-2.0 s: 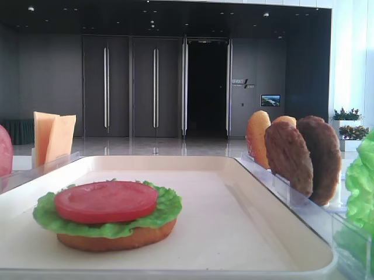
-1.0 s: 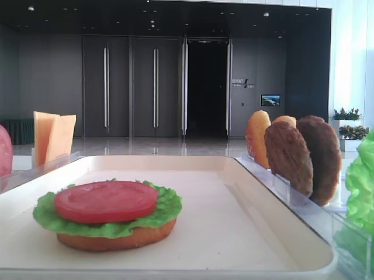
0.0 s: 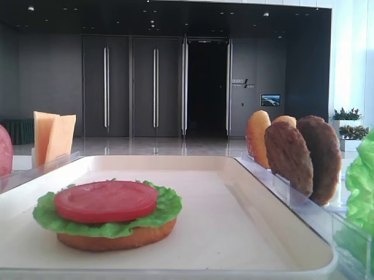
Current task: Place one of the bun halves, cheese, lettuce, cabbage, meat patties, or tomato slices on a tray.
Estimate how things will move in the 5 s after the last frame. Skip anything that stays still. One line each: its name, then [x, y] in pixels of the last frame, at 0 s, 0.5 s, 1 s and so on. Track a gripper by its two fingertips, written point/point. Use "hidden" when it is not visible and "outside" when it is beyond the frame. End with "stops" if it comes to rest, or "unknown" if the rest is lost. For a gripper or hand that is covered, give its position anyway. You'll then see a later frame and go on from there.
brown meat patty: [289, 159] [289, 159] [289, 159] [289, 159] [289, 159] [289, 159] [289, 159] [289, 160] [291, 161] [287, 90] [250, 53]
black robot gripper: outside [239, 39]/[289, 47] [253, 70]/[301, 75] [261, 89]/[309, 93] [255, 108]/[303, 111] [249, 127]/[297, 129] [248, 138]/[295, 140] [263, 143]/[292, 142] [273, 143]/[292, 141] [281, 75]/[300, 72] outside

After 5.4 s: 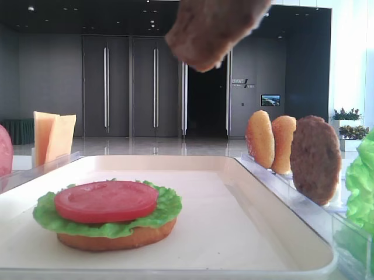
brown meat patty: [221, 23] [81, 19] [51, 76] [76, 147] [81, 166] [85, 171] [87, 173] [87, 184] [92, 193] stops
black robot gripper: outside outside [87, 85]/[106, 102] [93, 111]/[112, 127] [97, 129]/[117, 145] [101, 136]/[121, 150] [103, 138]/[124, 154] [112, 121]/[143, 156] [163, 90]/[196, 116] outside outside

